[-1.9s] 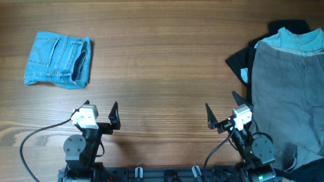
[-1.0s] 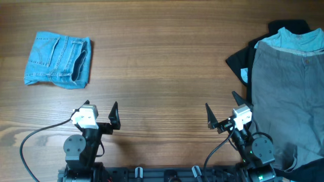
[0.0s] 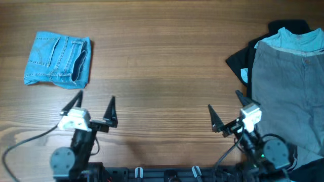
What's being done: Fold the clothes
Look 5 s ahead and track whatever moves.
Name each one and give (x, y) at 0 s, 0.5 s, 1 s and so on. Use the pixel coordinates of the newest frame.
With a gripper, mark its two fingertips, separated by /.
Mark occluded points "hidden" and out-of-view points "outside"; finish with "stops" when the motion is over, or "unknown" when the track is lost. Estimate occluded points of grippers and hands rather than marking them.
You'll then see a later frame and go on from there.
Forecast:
grey shorts: (294, 105) (294, 105) (294, 105) (261, 93) (228, 82) (199, 80) (195, 82) (194, 82) (149, 64) (138, 60) (147, 61)
folded blue denim shorts: (59, 60) (59, 60) (59, 60) (59, 60) (59, 60) (59, 60) (59, 60) (59, 60) (45, 63) (42, 64) (42, 64)
robot's left gripper: (83, 91)/(112, 96) (81, 65)/(110, 64) (84, 66)/(112, 65) (85, 66)/(113, 64) (68, 55)/(101, 54) (14, 64)/(59, 56) (137, 46)/(152, 53) (154, 63)/(154, 63) (82, 59)/(87, 56) (72, 47)/(86, 42) (75, 78)/(90, 73)
robot's right gripper: (209, 104)/(236, 91) (208, 49)/(230, 49) (247, 59)/(257, 64) (267, 63)/(272, 66) (279, 18)/(279, 19) (124, 85)/(146, 66) (223, 37)/(251, 42) (221, 41)/(249, 46) (213, 54)/(236, 59) (199, 57)/(210, 58) (224, 58)/(232, 60)

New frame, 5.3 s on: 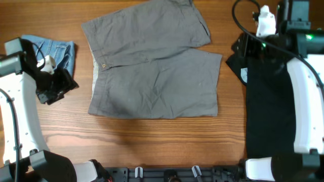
grey shorts: (152, 62) (152, 62) (152, 62) (153, 62) (154, 63) (155, 62) (155, 61) (158, 72) (152, 73) stops
robot's left gripper: (66, 95)/(79, 86) (79, 113)/(90, 104) (82, 118)/(94, 108) (85, 119)/(99, 107) (97, 114)/(97, 114) (94, 110)/(94, 110) (78, 99)/(78, 99) (72, 102)/(72, 102) (73, 92)/(73, 92) (80, 101)/(80, 101) (81, 108)/(81, 108)
robot's right gripper: (232, 48)/(245, 51) (208, 108)/(222, 112) (206, 117)/(218, 123) (211, 116)/(211, 116) (209, 116)/(218, 120) (213, 110)/(222, 114) (238, 88)/(238, 88) (231, 39)/(231, 39) (213, 29)/(213, 29) (208, 33)/(209, 33) (209, 35)/(209, 36)

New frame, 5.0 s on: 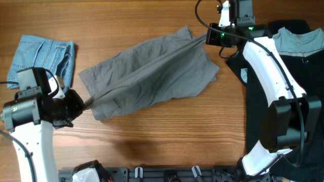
grey shorts: (152, 74) (151, 73) (151, 74) (151, 76) (153, 79) (156, 76) (159, 77) (159, 73) (155, 66) (171, 75) (219, 95)
robot's left gripper: (81, 108)/(81, 108) (85, 113)/(85, 113) (92, 120)/(92, 120) (104, 124)/(104, 124) (115, 138)/(115, 138) (119, 123)/(119, 123) (125, 128)/(125, 128) (80, 76)/(80, 76) (27, 67)/(27, 67) (18, 15)/(18, 15) (13, 21)/(13, 21)
robot's right gripper: (209, 35)/(209, 36) (205, 27)/(206, 28) (208, 32)/(209, 32) (211, 35)/(212, 35) (220, 33)/(220, 33) (228, 31)/(228, 31) (227, 20)/(227, 20) (223, 19)/(224, 19) (261, 28)/(262, 28) (272, 23)/(273, 23) (285, 27)/(285, 27)

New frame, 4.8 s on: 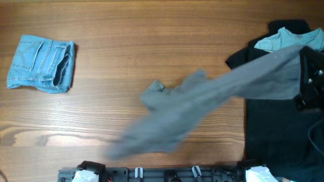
grey shorts: (205, 101) (240, 85) (247, 53) (230, 53) (213, 52) (198, 51) (185, 51) (172, 51) (161, 55) (154, 62) (158, 70)
robot's left gripper: outside (86, 17)/(92, 17) (186, 51)/(202, 63) (214, 65)/(223, 85) (214, 75)/(214, 75) (83, 39)/(83, 39) (87, 13)/(87, 13) (76, 25)/(76, 25) outside (124, 65)/(124, 65) (157, 131)/(177, 136)
robot's right gripper: (303, 47)/(304, 47) outside outside outside outside (271, 17)/(272, 17) outside outside outside (243, 44)/(243, 44) (265, 31)/(271, 33)

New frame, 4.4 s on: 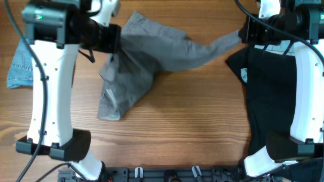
grey shorts: (153, 61) (157, 68) (162, 76) (163, 81) (152, 79) (143, 77) (142, 76) (141, 75) (142, 74) (151, 71) (154, 71)
robot's left gripper: (116, 43)/(116, 43) (162, 131)/(171, 134) (136, 104)/(136, 104) (89, 77)/(89, 77) (110, 86)/(110, 86) (86, 67)/(96, 63) (106, 84)/(123, 82) (133, 153)/(148, 147) (140, 147)/(140, 147) (133, 143)/(133, 143) (97, 131)/(111, 119)
robot's right gripper: (239, 35)/(240, 35) (265, 35)/(266, 35) (258, 26)/(284, 33) (238, 41)/(259, 46) (233, 42)/(253, 47) (222, 71)/(233, 75) (223, 72)/(223, 72) (222, 68)/(223, 68) (237, 56)/(237, 57) (221, 6)/(222, 7) (176, 16)/(192, 17)

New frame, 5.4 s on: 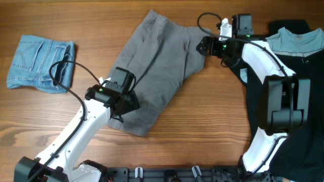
grey shorts: (153, 73) (162, 82) (162, 82) (163, 84) (159, 82) (155, 76) (159, 73) (158, 73) (154, 73) (150, 74) (142, 81)
robot's left gripper: (110, 112)/(132, 103) (95, 108)/(120, 100) (98, 119)/(115, 109) (105, 118)/(105, 118) (96, 104)/(96, 104) (85, 85)/(90, 84) (82, 87)/(98, 81) (87, 84)/(87, 84) (75, 83)/(94, 77) (100, 118)/(112, 108) (82, 117)/(83, 116)
robot's right gripper: (197, 49)/(215, 53) (213, 79)/(223, 82) (201, 65)/(217, 67) (200, 44)/(213, 45) (179, 39)/(192, 35) (193, 26)/(193, 26) (191, 22)/(202, 21) (193, 43)/(203, 43) (199, 76)/(213, 78) (198, 79)/(214, 82) (200, 91)/(207, 93)

